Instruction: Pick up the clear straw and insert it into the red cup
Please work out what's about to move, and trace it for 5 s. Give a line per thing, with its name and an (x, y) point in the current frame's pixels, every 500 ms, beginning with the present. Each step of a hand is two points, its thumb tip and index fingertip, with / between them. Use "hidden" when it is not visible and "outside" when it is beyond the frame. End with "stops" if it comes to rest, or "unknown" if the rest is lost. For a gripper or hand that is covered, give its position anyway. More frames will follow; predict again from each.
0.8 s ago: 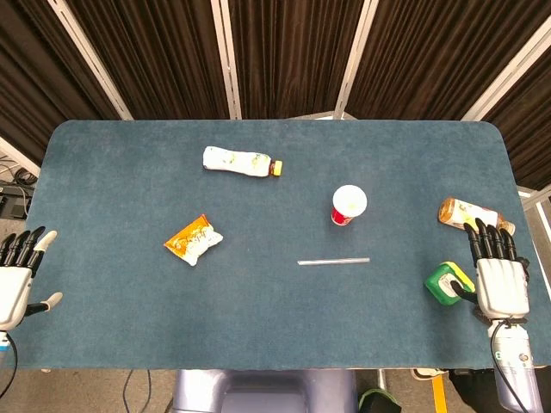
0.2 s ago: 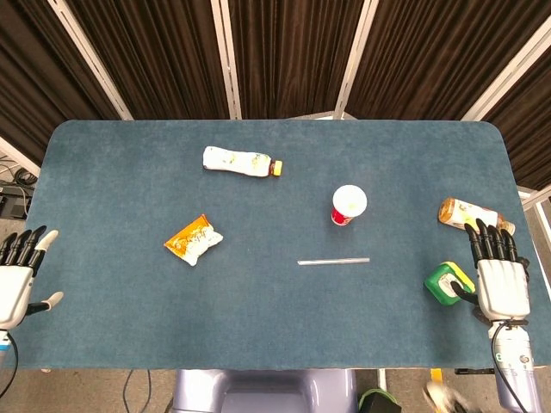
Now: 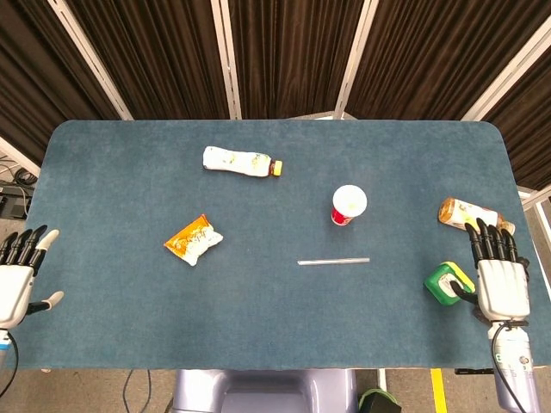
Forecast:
right robot hand: (452, 282)/(467, 225) (411, 275)/(414, 248) (351, 278)/(351, 257) (340, 273)/(340, 257) (333, 269)/(332, 256) (330, 266)/(329, 256) (323, 265)/(322, 256) (321, 264)/(319, 256) (321, 264)/(319, 256) (318, 268)/(315, 261) (323, 269)/(321, 261)

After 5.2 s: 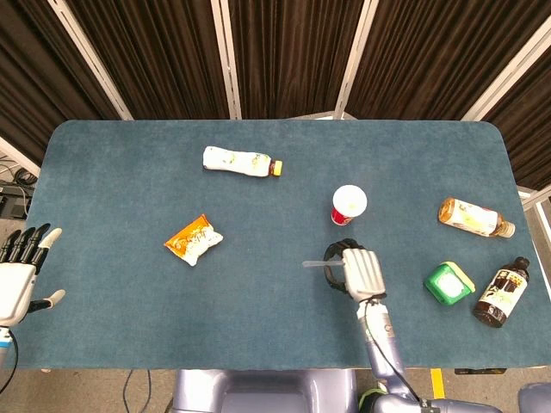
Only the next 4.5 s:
clear straw: (332, 263) (363, 209) (369, 187) (364, 183) (362, 183) (360, 184) (359, 184) (359, 186) hidden hidden
right robot hand: (327, 268)/(326, 260) (362, 215)/(363, 205) (370, 192)/(372, 182) (366, 187)/(367, 177) (364, 186)/(365, 177) (362, 188)/(364, 177) (362, 188)/(362, 178) (361, 189)/(363, 179) (358, 194)/(363, 177) (368, 200)/(384, 175)

